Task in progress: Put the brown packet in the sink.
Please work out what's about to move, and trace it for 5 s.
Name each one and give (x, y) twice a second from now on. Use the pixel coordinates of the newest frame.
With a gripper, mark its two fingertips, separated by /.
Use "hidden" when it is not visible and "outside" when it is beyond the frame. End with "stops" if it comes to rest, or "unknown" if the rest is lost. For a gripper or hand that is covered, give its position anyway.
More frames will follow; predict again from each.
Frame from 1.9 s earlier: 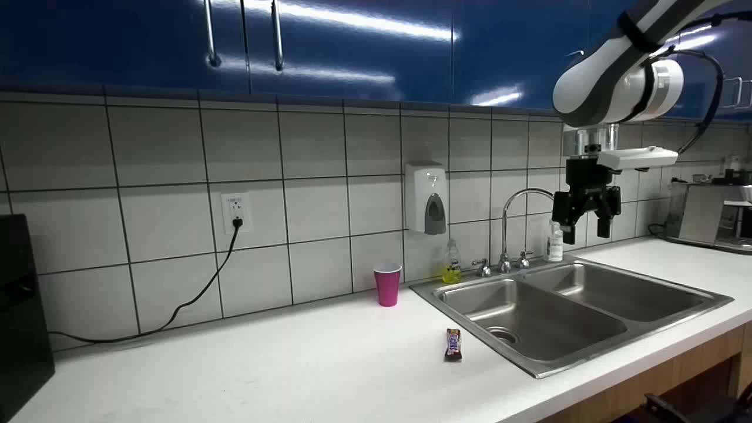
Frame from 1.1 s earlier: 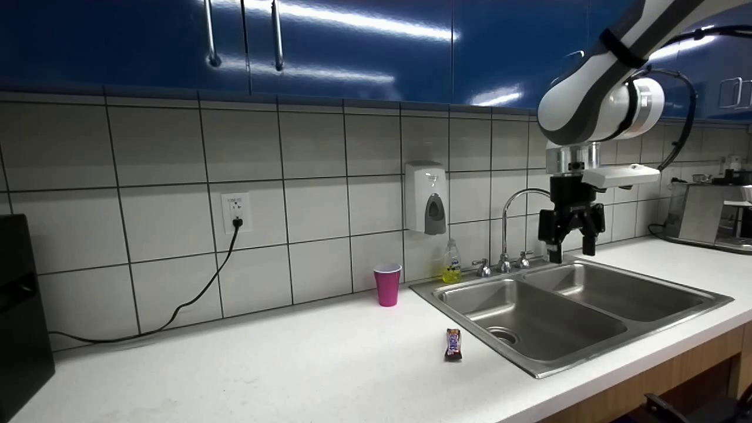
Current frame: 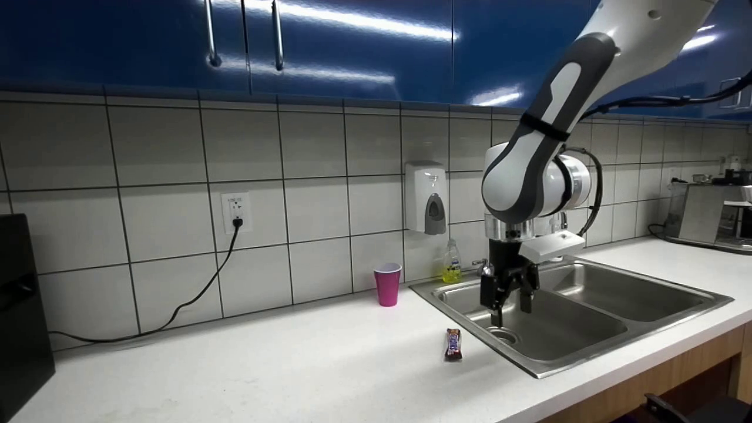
gripper: (523, 311)/(499, 325) (492, 319)/(468, 333) (475, 325)/(450, 338) (472, 327)/(447, 340) (474, 326)/(448, 339) (481, 325)/(448, 334) (480, 331)/(444, 337) (476, 333)/(439, 336) (470, 337)/(434, 339) stops

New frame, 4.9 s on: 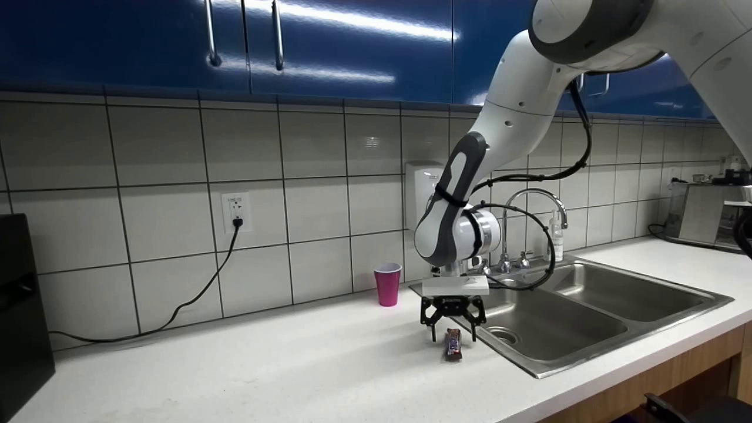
brown candy bar packet: (454, 344) (454, 344) (453, 344) (452, 341) (449, 327) (466, 319) (490, 311) (515, 309) (532, 323) (533, 338) (530, 346)
gripper: (472, 339)/(436, 340) (467, 344)/(444, 345) (459, 344)/(448, 344) (457, 342)/(447, 342) (452, 327)/(442, 327) (467, 317)/(458, 319) (489, 310)/(481, 311) (517, 307)/(508, 308) (536, 321)/(527, 322) (534, 336)/(526, 337) (532, 348)/(524, 349)

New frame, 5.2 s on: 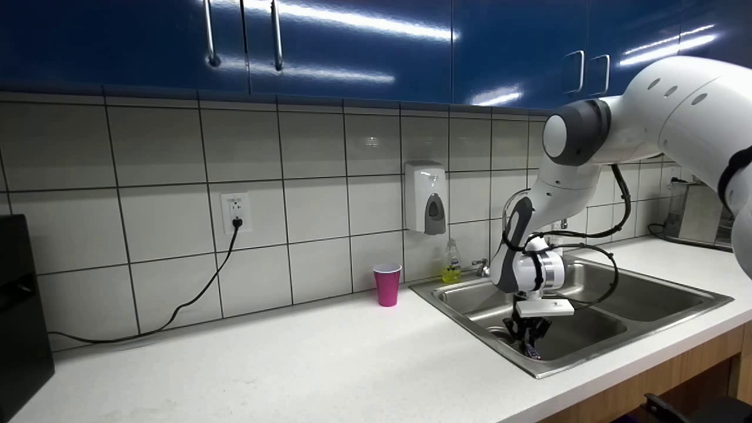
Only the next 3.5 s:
gripper: (531, 350)/(523, 351) (534, 348)/(518, 349) (533, 340)/(507, 344) (526, 326)/(502, 332) (527, 317)/(504, 324) (537, 315)/(513, 323) (557, 317)/(532, 327) (573, 312)/(548, 325)

